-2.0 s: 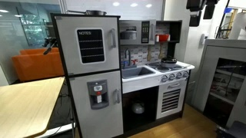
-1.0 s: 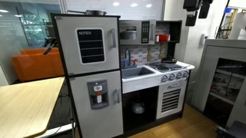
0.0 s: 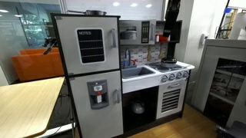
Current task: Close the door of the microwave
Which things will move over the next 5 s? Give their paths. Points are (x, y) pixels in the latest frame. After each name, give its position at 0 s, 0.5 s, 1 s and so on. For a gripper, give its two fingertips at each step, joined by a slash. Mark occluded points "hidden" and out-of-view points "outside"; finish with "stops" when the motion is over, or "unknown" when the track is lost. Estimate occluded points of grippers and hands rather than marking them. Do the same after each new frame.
gripper: (168, 21)/(166, 35) (158, 20)/(157, 37) (151, 19)/(150, 35) (149, 19)/(147, 34) (149, 19)/(147, 35) (149, 19)/(147, 35) (149, 19)/(147, 35) (147, 17)/(144, 33) (145, 13)/(142, 29) (137, 17)/(134, 32) (136, 25)/(133, 38)

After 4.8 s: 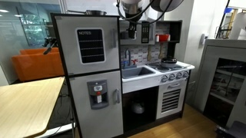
gripper: (135, 24)/(132, 37) (137, 25)/(135, 38) (139, 27)/(137, 40) (138, 28)/(137, 39) (143, 27)/(142, 39) (146, 26)/(145, 38) (146, 23)/(145, 35) (143, 24)/(142, 35) (141, 26)/(140, 37) (140, 28)/(138, 39) (138, 34)/(136, 46)

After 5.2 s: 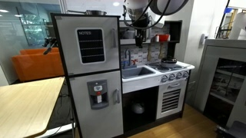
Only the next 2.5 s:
gripper: (143, 35)/(141, 47) (161, 47)/(153, 58) (175, 55)/(160, 60) (177, 55)/(161, 56) stops

